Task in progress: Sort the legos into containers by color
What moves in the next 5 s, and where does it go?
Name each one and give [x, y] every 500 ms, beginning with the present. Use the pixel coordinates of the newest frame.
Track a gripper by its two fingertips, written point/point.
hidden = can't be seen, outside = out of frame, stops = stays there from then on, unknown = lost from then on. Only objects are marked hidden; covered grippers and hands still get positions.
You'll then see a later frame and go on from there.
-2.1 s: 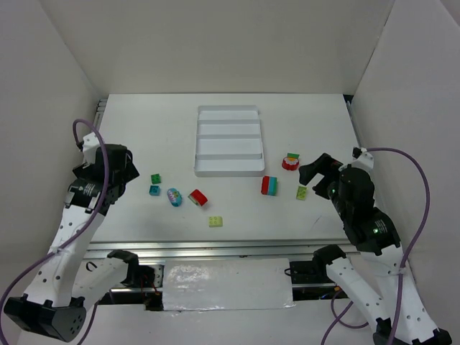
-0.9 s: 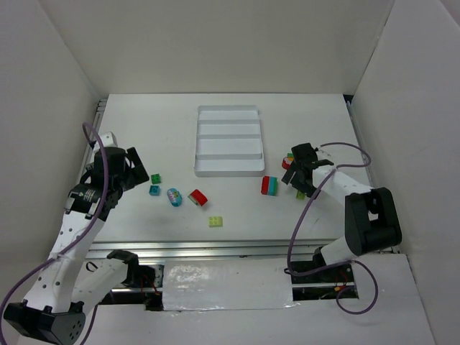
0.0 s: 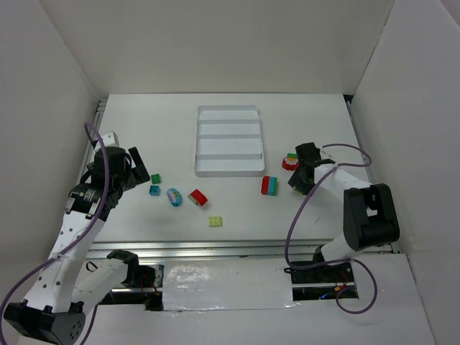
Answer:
lime rectangular brick: [300, 190] [299, 188] hidden hidden [240, 162] stops
robot's right gripper: [294, 187]/[304, 193] [296, 187]/[303, 191] [267, 159]/[275, 162] [233, 162]/[241, 163] [233, 162]/[245, 163] [222, 168]/[245, 168] [201, 209]/[225, 205] [203, 218]/[226, 214] [207, 224]/[228, 214] [212, 238]/[225, 220] [211, 232]/[220, 211]

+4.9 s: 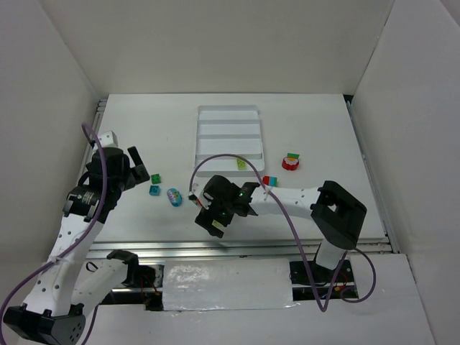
pale lime wide brick: [217, 224] [216, 224] hidden hidden hidden hidden [255, 165] stops
robot's right gripper: [212, 233]/[221, 213] [212, 232]/[219, 211] [212, 226]/[217, 214] [218, 226]/[221, 218] [231, 172]/[239, 168] [249, 157]/[257, 156] [248, 160]/[259, 159] [229, 162]/[251, 158] [188, 199]/[205, 185] [193, 199]/[200, 193] [199, 198]/[205, 193]

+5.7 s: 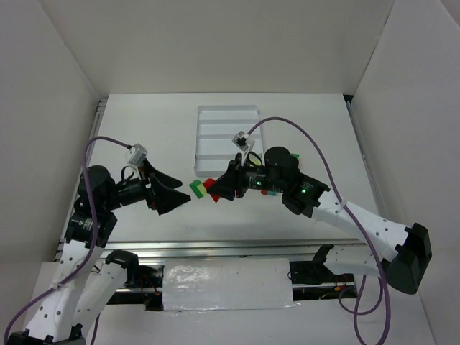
red rounded brick: [212, 190] [205, 195] [200, 196] [197, 200] [207, 182] [229, 154] [244, 140] [246, 144] stops
small lime square brick: [202, 190] [195, 196] [190, 196] [188, 202] [187, 196] [177, 188] [171, 185] [172, 185] [176, 189] [182, 195] [187, 201]
green square brick: [196, 189] [188, 196] [182, 196] [182, 204] [181, 200] [173, 192] [167, 188] [168, 188] [172, 193] [176, 200] [180, 206]
robot's left gripper: [182, 183]/[190, 195] [186, 185]/[190, 200] [189, 189]/[189, 201] [191, 191]/[191, 198] [191, 193]/[191, 200] [171, 171]/[179, 174] [165, 175]/[174, 177] [166, 176]/[174, 178] [172, 177]/[179, 180] [187, 190]/[190, 196] [187, 192]/[189, 199]
robot's right gripper: [207, 189]/[212, 184] [202, 195]/[202, 190] [195, 197]/[195, 191] [193, 200]/[192, 194] [206, 186]/[206, 180] [224, 128]/[232, 128] [242, 137]/[250, 138] [240, 136]/[255, 137] [223, 151]/[241, 150] [197, 199]/[195, 189] [190, 207]/[183, 199]

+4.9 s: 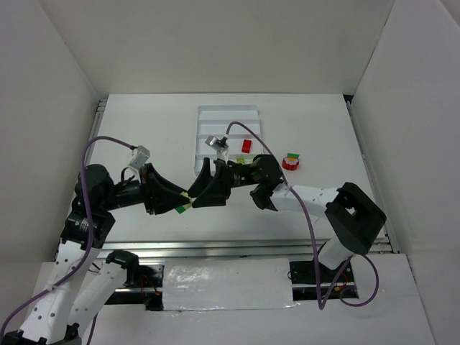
small lime square brick: [187, 201] [186, 200] [187, 198] [192, 191] [201, 182] [209, 173] hidden hidden hidden hidden hidden
green square brick: [180, 206] [180, 206] [180, 203] [181, 195] [181, 194] [182, 192] [174, 186] [168, 185] stops
robot's left gripper: [187, 192]/[189, 198] [187, 192]/[189, 197] [183, 185]/[190, 198] [180, 181]/[187, 194] [184, 186]/[187, 192] [185, 187]/[187, 194] [163, 176]/[171, 178] stops
robot's right gripper: [192, 204]/[184, 196] [185, 207]/[182, 203] [185, 208]/[182, 203] [189, 200]/[187, 193] [189, 198]/[187, 192] [208, 181]/[208, 177] [221, 154]/[229, 155] [231, 162]/[239, 163] [229, 161]/[237, 161] [225, 155]/[234, 155] [226, 158]/[234, 158]

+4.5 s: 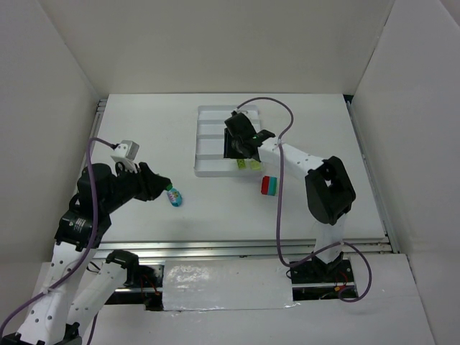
green square brick: [167, 185] [167, 185] [166, 184] [164, 183] [162, 182] [162, 182] [183, 182] [184, 188] [182, 190] [181, 192] [183, 195]
robot's left gripper: [161, 178]/[169, 179] [161, 178]/[169, 179] [159, 177]/[168, 179] [154, 176]/[163, 176] [154, 176]/[163, 176] [154, 176]/[163, 176] [180, 174]/[185, 176] [185, 181]/[187, 184] [184, 185]/[186, 188] [184, 184]/[185, 187] [180, 180]/[185, 185]
robot's right gripper: [225, 155]/[234, 155] [226, 158]/[234, 158] [226, 158]/[234, 158] [227, 158]/[235, 158] [226, 162]/[235, 162] [219, 158]/[235, 158] [197, 186]/[202, 179] [189, 198]/[189, 190] [187, 193]/[187, 186] [185, 195]/[184, 191] [186, 198]/[185, 194]

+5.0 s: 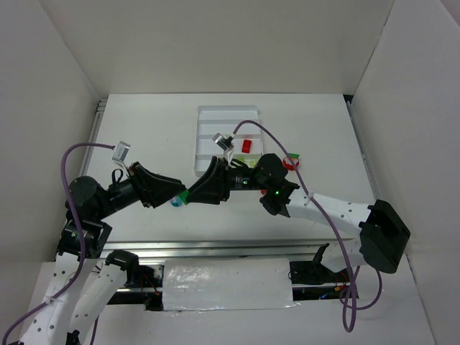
green square brick: [183, 195] [181, 196] [198, 157] hidden hidden [246, 128] [246, 128] [246, 128] [246, 128] hidden [246, 128]
robot's left gripper: [181, 181]/[185, 185] [172, 173]/[182, 176] [132, 171]/[155, 162] [135, 189]/[158, 181] [139, 186]/[162, 180] [139, 186]/[163, 180] [131, 188]/[154, 179] [109, 195]/[130, 180] [126, 188]/[148, 173] [146, 176]/[164, 167] [145, 178]/[161, 169]
robot's right gripper: [185, 198]/[185, 194] [186, 200]/[186, 195] [203, 148]/[209, 147] [238, 113]/[245, 114] [244, 120]/[251, 120] [240, 124]/[256, 124] [205, 128]/[227, 125] [167, 168]/[190, 163] [189, 157]/[214, 155] [211, 173]/[235, 170] [211, 176]/[235, 172]

